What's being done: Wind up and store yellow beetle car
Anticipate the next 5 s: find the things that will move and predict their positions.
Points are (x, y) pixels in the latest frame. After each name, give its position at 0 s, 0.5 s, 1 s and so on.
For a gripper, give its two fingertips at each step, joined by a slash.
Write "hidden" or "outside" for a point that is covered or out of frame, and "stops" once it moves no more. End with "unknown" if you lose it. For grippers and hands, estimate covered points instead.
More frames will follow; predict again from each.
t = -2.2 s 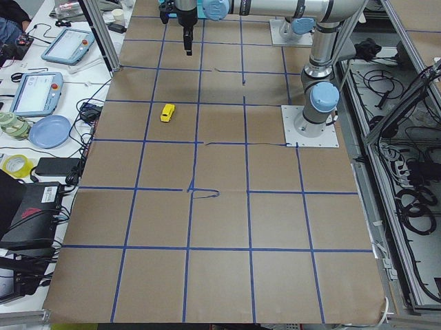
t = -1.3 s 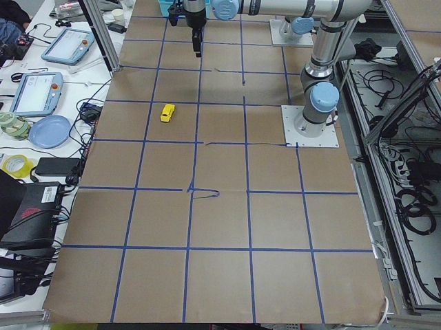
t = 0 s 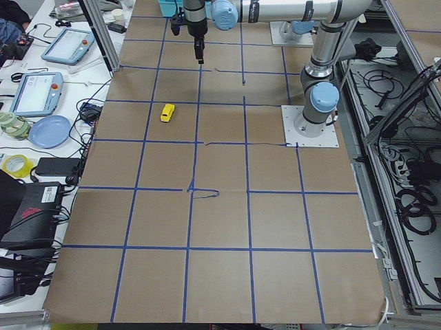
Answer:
black two-finger gripper: (201, 64)/(199, 58) (197, 65)/(196, 60) (194, 67)/(192, 61) (190, 72)/(186, 65) (186, 81)/(177, 74) (182, 89)/(168, 82) (181, 97)/(163, 92) (179, 103)/(162, 99) (177, 109)/(161, 105) (175, 113)/(161, 109) (174, 106)/(161, 103)

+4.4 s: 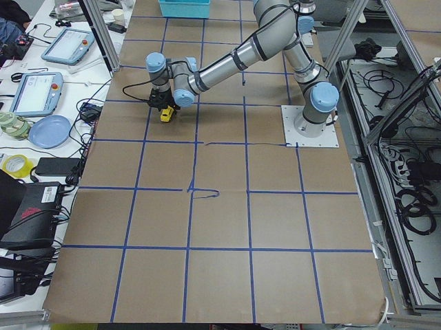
yellow beetle toy car: (167, 113) (167, 106) (167, 99) (168, 93) (169, 92) (169, 93) (168, 101) (166, 109) (166, 119) (165, 129) hidden
black two-finger gripper: (175, 113)/(161, 110) (174, 106)/(161, 104) (173, 99)/(162, 98) (172, 93)/(163, 93) (174, 92)/(164, 92) (174, 94)/(164, 93) (173, 102)/(163, 101) (171, 110)/(162, 109) (171, 120)/(161, 119) (170, 130)/(161, 129) (170, 129)/(159, 127)

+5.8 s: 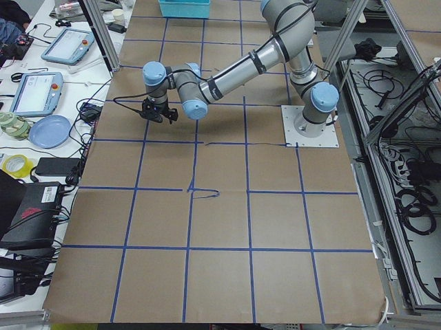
black two-finger gripper: (171, 123)/(154, 120) (170, 100)/(160, 95) (169, 76)/(165, 71) (172, 64)/(171, 59) (179, 64)/(178, 58) (187, 63)/(185, 57) stops

